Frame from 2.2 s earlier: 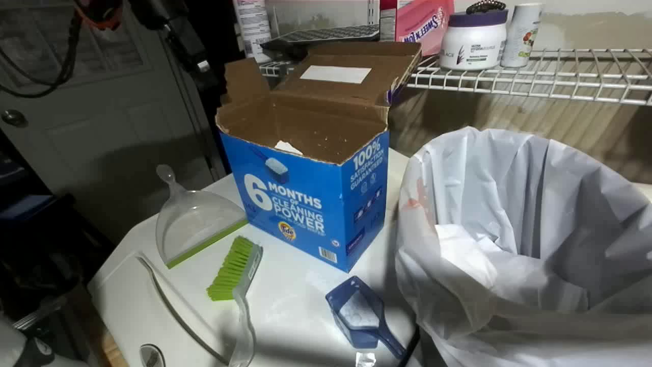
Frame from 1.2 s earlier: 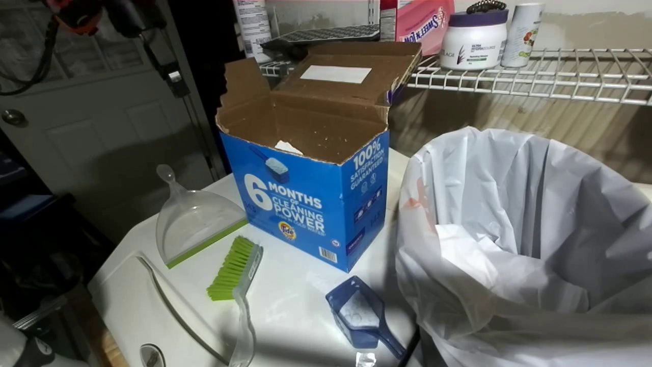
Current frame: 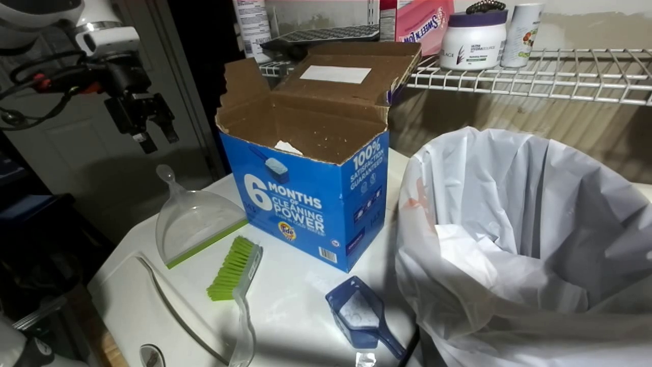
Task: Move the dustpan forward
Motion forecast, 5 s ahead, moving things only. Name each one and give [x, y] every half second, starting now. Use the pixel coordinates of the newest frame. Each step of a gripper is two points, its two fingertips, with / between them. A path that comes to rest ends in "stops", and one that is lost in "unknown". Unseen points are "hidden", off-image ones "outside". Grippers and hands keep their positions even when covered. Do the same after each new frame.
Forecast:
clear dustpan with green edge: [196, 221] [196, 221] [196, 221] [196, 221] [196, 221] [196, 221] [196, 220] [194, 216] [185, 206] [175, 195] [164, 182]
gripper: [154, 151]/[175, 142] [170, 155]/[186, 144] [182, 179]/[194, 165] [189, 192]/[200, 179] [195, 201]/[205, 187] [198, 206]/[210, 191] [204, 205]/[211, 196] [209, 200]/[210, 199] [203, 191]/[205, 190] [194, 175]/[195, 174] [193, 164]/[196, 163]

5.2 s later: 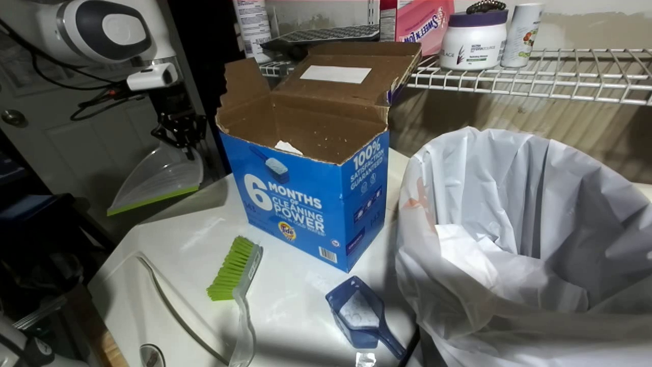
clear dustpan with green edge: [160, 176] [164, 173] [168, 170] [174, 164] [181, 158] [187, 151] [195, 147] [197, 145] [202, 143] [196, 144] [194, 142]
gripper: [193, 160]/[195, 159] [193, 159]/[195, 158] [202, 159]/[204, 158] [209, 150]/[211, 149] [213, 141]/[216, 140] [215, 138]/[217, 137] [219, 135]/[222, 134] [224, 132]/[226, 131] [232, 128]/[234, 127] [220, 130]/[222, 129] [219, 124]/[221, 123]

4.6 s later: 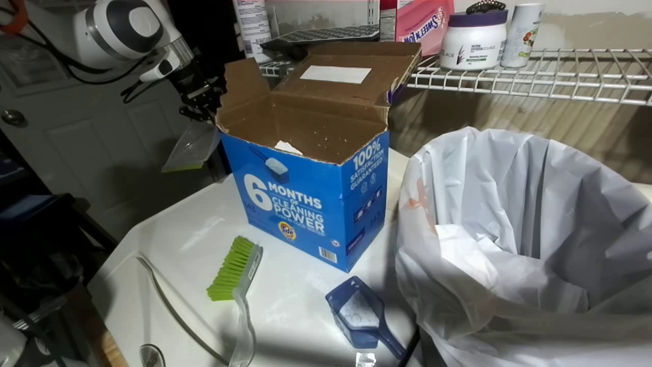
clear dustpan with green edge: [195, 145] [194, 142] [191, 142] [191, 143] [191, 143] [187, 141] [180, 140] [183, 139] [184, 137] stops
gripper: [220, 129]/[222, 128] [219, 124]/[221, 122] [215, 125]/[217, 124] [215, 126]/[217, 125] [219, 128]/[220, 127] [212, 130]/[214, 129] [208, 134]/[210, 133] [215, 135]/[217, 134] [219, 132]/[221, 132] [220, 128]/[222, 128] [221, 127]/[223, 127]

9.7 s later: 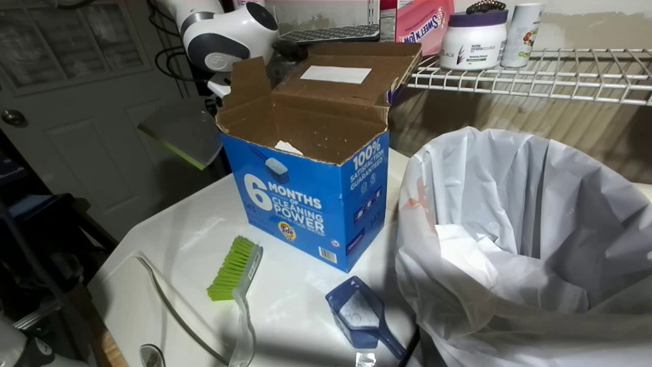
clear dustpan with green edge: [188, 131] [191, 133] [194, 134] [197, 135] [206, 139] [211, 141] [217, 143] [225, 144] [228, 146] [232, 147] [234, 149]
gripper: [223, 129]/[225, 130] [224, 127]/[226, 128] [226, 128]/[228, 128] [229, 129]/[231, 129] [236, 133]/[238, 133] [239, 134]/[241, 133] [236, 135]/[245, 133] [229, 135]/[253, 130] [232, 133]/[259, 127] [233, 126]/[260, 119] [225, 126]/[254, 120]

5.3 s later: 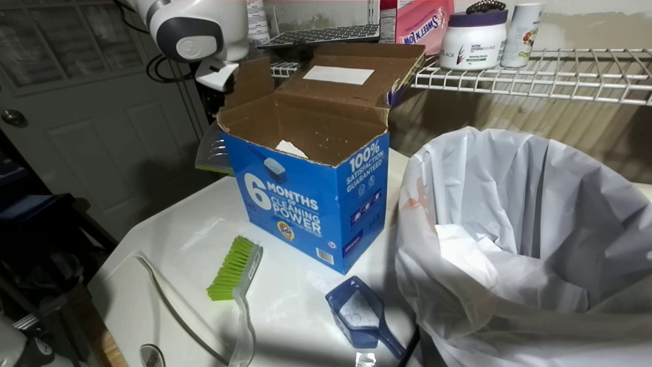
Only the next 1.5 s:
gripper: [220, 123]/[250, 117] [215, 122]/[246, 115] [209, 118]/[241, 110] [203, 114]/[235, 106]

